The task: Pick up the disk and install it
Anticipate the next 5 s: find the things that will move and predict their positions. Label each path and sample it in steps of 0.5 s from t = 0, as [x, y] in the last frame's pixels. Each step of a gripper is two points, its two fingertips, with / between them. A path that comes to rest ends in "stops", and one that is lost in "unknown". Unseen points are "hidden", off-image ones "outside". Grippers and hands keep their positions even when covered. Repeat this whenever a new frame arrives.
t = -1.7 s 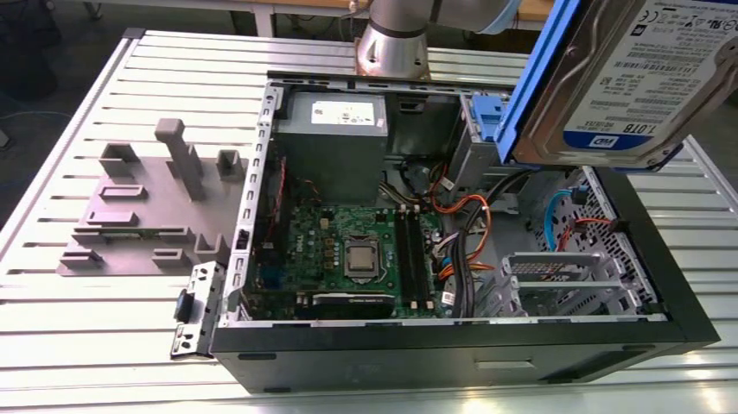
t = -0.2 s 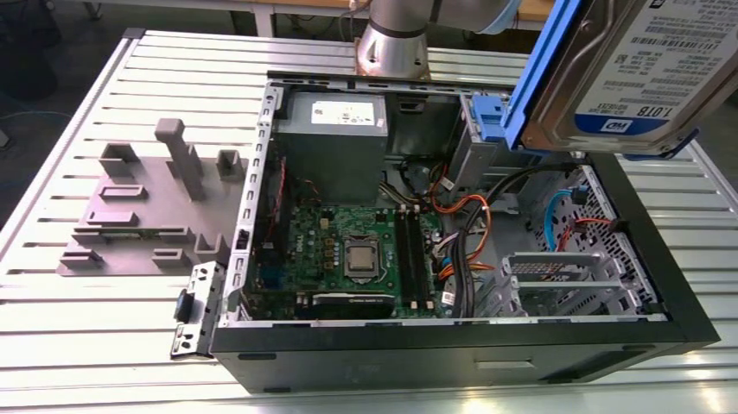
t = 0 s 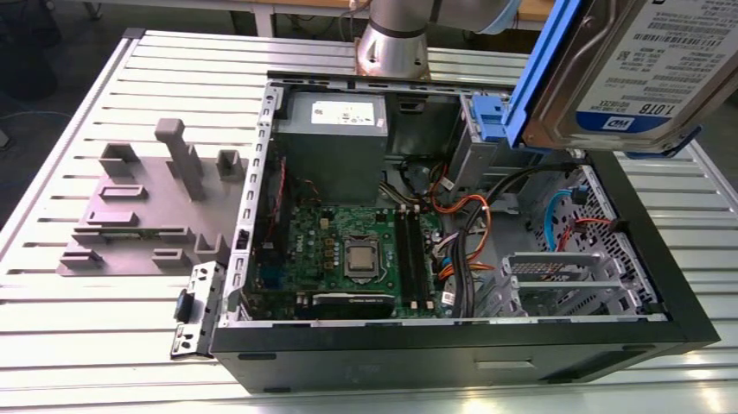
hard disk in blue caddy: [673, 8] [675, 6] [674, 8] [670, 13] [666, 17] [663, 21] [659, 26] [652, 30] [640, 31] [631, 45] [623, 59]
gripper: outside outside outside outside outside outside outside outside outside outside outside/[604, 16]

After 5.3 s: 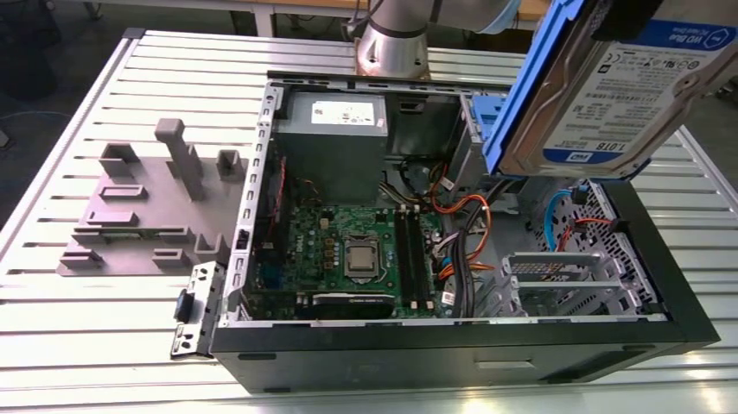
hard disk in blue caddy: [620, 69] [629, 78] [632, 89] [631, 102] [631, 107] [631, 111] [631, 116] [631, 120] [630, 121] [625, 127] [623, 137]
gripper: outside/[603, 28] [595, 11]/[615, 40] [601, 25]/[620, 54] [597, 42]/[616, 71] [594, 51]/[612, 81] [591, 56]/[609, 86] [593, 59]/[610, 88] [591, 65]/[609, 94] [591, 65]/[609, 95] [588, 72]/[605, 101] [588, 86]/[605, 116]

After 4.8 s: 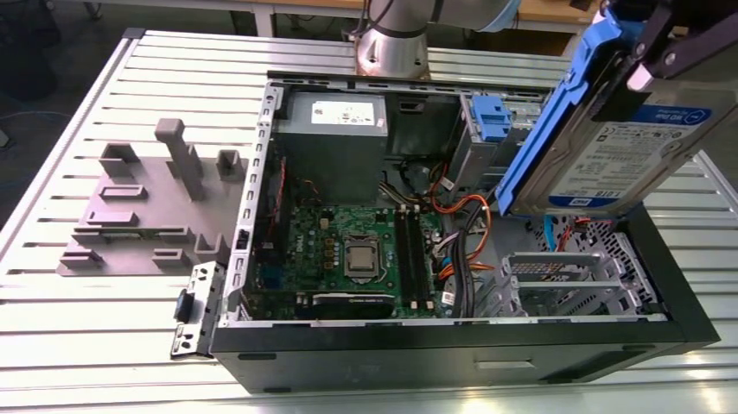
hard disk in blue caddy: [622, 132] [625, 143] [624, 155] [621, 161] [622, 164] [624, 166] [623, 171] [622, 177] [621, 183] [621, 189] [621, 190]
gripper: [585, 81]/[602, 110] [594, 94]/[610, 124] [591, 109]/[607, 139] [588, 119]/[604, 149] [588, 120]/[603, 150] [590, 122]/[606, 152] [590, 131]/[605, 161] [592, 136]/[606, 166] [591, 144]/[605, 175] [590, 149]/[604, 179] [592, 150]/[607, 180]

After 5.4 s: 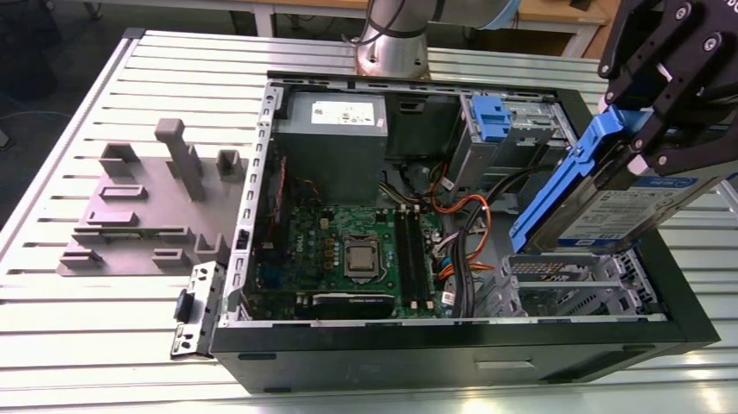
hard disk in blue caddy: [622, 190] [621, 191] [620, 198] [619, 205] [617, 213] [612, 219] [607, 224] [602, 230] [597, 233] [592, 237] [588, 241]
gripper: [592, 150]/[607, 180] [593, 151]/[607, 181] [593, 158]/[607, 188] [593, 167]/[607, 197] [594, 177]/[607, 206] [589, 187]/[602, 216] [586, 193]/[599, 223] [584, 197]/[596, 226] [580, 201]/[592, 230] [576, 206]/[587, 235] [572, 210]/[583, 239]

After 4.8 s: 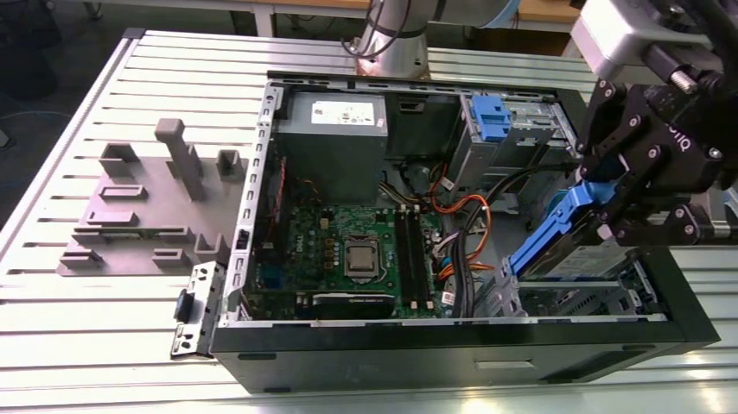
hard disk in blue caddy: [588, 240] [587, 241] [578, 250] [557, 271] [550, 283] stops
gripper: [573, 210]/[584, 238] [572, 211]/[583, 239] [572, 211]/[583, 239] [572, 210]/[584, 240] [571, 207]/[585, 243] [567, 215]/[579, 247] [565, 231]/[570, 244] [562, 242]/[563, 243] stops

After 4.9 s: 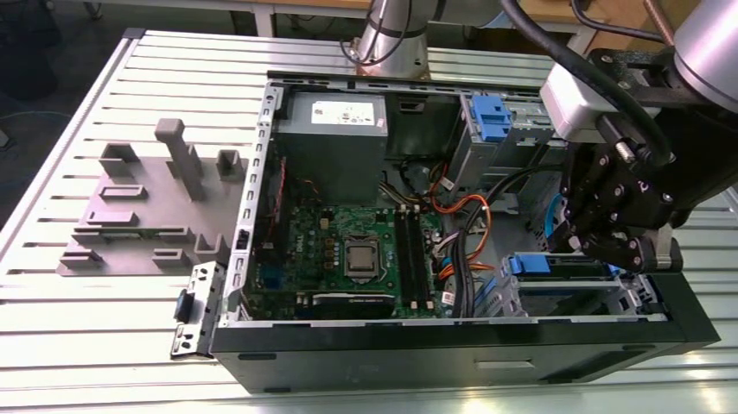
gripper: [559, 246]/[559, 247] [558, 247]/[558, 248] [556, 251]/[556, 252] [556, 251]/[556, 251] [556, 251]/[556, 251] [557, 251]/[557, 251] [573, 251]/[573, 251] [585, 250]/[585, 250] [589, 250]/[589, 250] [591, 247]/[591, 248] [592, 242]/[592, 242]

